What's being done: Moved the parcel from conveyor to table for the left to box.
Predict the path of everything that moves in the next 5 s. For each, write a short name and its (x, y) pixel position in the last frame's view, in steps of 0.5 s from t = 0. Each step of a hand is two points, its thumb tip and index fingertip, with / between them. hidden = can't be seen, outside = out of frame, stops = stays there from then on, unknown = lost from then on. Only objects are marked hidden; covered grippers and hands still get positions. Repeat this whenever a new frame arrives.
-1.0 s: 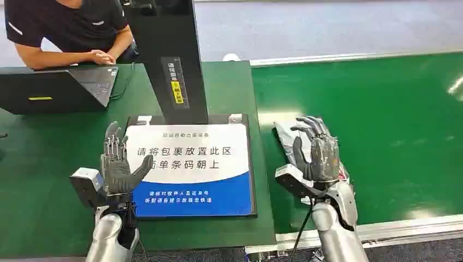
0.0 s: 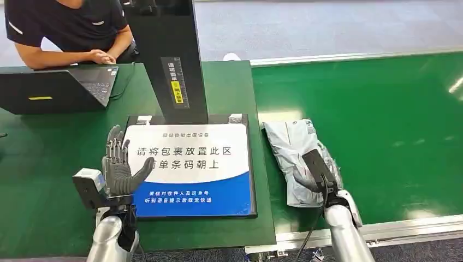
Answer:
grey plastic mailer with red print: (301, 163) (311, 160) (321, 158) (331, 155) (268, 156) (204, 158) (197, 146) (204, 148) (208, 151) stops
left robot hand: (152, 158)/(128, 140) (152, 158)/(129, 140) (153, 158)/(130, 141) (153, 159)/(131, 141) (151, 154)/(126, 138) (148, 149)/(121, 135) (149, 150)/(121, 136) (148, 152)/(121, 137) (148, 159)/(123, 141) (152, 169)/(130, 145) (200, 203)/(184, 143)
right robot hand: (294, 174)/(315, 147) (303, 176)/(323, 154) (311, 179)/(331, 161) (319, 181)/(339, 168) (277, 179)/(285, 164) (235, 178)/(231, 159) (235, 159)/(224, 141) (231, 165)/(215, 129) (234, 169)/(234, 123) (279, 150)/(302, 109) (300, 154)/(321, 119)
human hand on the right: (100, 51)/(91, 52) (100, 51)/(92, 52) (101, 51)/(92, 52) (101, 51)/(93, 52) (101, 51)/(92, 52) (101, 51)/(92, 53) (101, 49)/(92, 51) (89, 52)/(89, 59) (81, 59)/(85, 67) (80, 60)/(83, 69) (96, 46)/(93, 53)

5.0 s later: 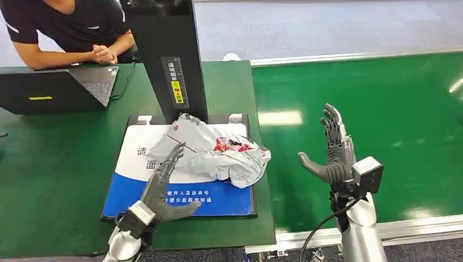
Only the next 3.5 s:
grey plastic mailer with red print: (208, 151) (208, 151) (205, 153) (197, 153) (180, 156) (124, 158) (63, 156) (4, 153)
white plastic mailer with red print: hidden hidden hidden (462, 118) (460, 120) (459, 125) (457, 129) (456, 132)
left robot hand: (200, 203)/(184, 143) (216, 166)/(206, 119) (221, 178)/(223, 138) (215, 172)/(215, 146) (203, 166)/(198, 143) (152, 159)/(142, 142) (88, 164)/(73, 152) (22, 174)/(4, 165)
right robot hand: (300, 154)/(321, 119) (292, 163)/(313, 131) (293, 166)/(314, 136) (293, 169)/(313, 139) (294, 170)/(315, 140) (301, 170)/(322, 141) (302, 171)/(324, 142) (302, 173)/(324, 144)

